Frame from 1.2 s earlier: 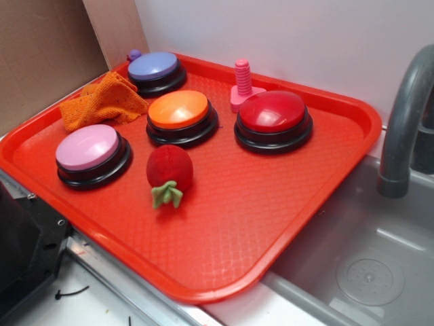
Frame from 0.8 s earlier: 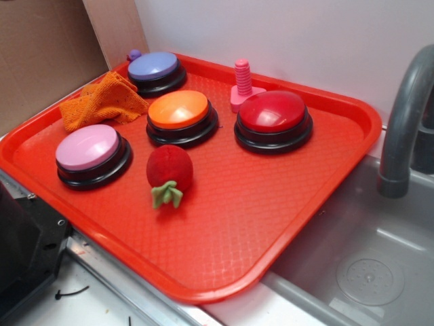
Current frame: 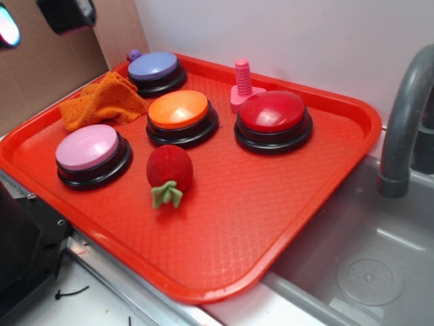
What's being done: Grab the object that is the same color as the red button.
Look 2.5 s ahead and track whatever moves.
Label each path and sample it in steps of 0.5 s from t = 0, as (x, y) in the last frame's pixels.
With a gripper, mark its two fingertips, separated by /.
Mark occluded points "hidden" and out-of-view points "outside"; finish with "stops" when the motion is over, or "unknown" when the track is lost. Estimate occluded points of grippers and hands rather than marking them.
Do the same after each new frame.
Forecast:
red plush strawberry: (170, 175) (170, 175) (171, 175) (179, 169) (159, 135) (137, 103)
robot's right gripper: (16, 43)/(78, 25) (75, 116)/(135, 93) (122, 164)/(178, 143) (159, 175)/(209, 157) (164, 165)/(200, 156) (130, 92)/(162, 91)

